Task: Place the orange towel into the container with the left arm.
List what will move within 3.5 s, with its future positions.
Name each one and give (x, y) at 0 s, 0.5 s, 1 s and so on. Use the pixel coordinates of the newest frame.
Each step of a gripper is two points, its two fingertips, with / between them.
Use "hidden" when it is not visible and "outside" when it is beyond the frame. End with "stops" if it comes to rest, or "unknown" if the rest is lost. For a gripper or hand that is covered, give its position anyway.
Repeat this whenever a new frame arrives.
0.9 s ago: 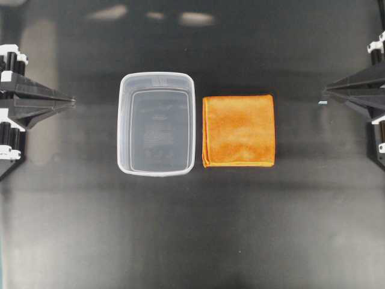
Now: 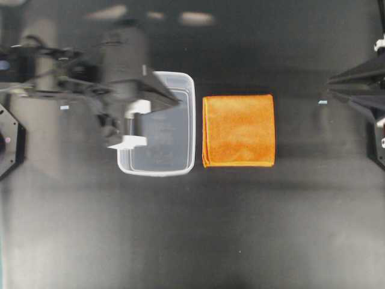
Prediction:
orange towel: (239, 131) (239, 131) (242, 130) (246, 130) (251, 130) (223, 127) (189, 125) (154, 122)
left gripper: (180, 100)/(179, 104) (230, 88)/(230, 105) (251, 91)/(251, 109) (254, 102)/(254, 116) (257, 114)/(257, 122) (226, 114)/(226, 122) (187, 112)/(187, 119) (149, 110)/(148, 117)
right gripper: (327, 81)/(327, 91) (329, 72)/(330, 104) (334, 70)/(335, 110) (341, 71)/(342, 111) (347, 73)/(348, 112) stops

